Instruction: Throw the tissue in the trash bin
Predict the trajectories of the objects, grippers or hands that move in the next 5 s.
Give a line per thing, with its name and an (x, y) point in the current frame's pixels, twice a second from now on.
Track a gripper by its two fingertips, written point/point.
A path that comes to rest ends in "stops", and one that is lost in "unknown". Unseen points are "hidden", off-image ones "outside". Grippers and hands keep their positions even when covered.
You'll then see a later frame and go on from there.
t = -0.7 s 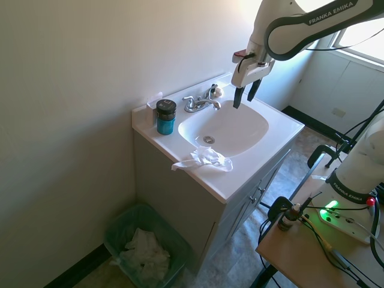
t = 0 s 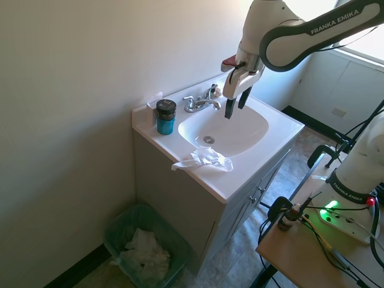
crumpled white tissue: (205, 160) (205, 160) (204, 160) (203, 162) (202, 163) (201, 163) (177, 156) (153, 182) (147, 193) (146, 198) (137, 224)
gripper: (239, 108)/(228, 118) (224, 132)/(213, 146) (213, 150)/(202, 165) (211, 154)/(200, 170) (209, 156)/(201, 166) (206, 159)/(203, 162) (182, 149)/(182, 149) (156, 184)/(156, 184) (149, 197)/(149, 197) (150, 193)/(148, 197) (155, 189)/(148, 202)

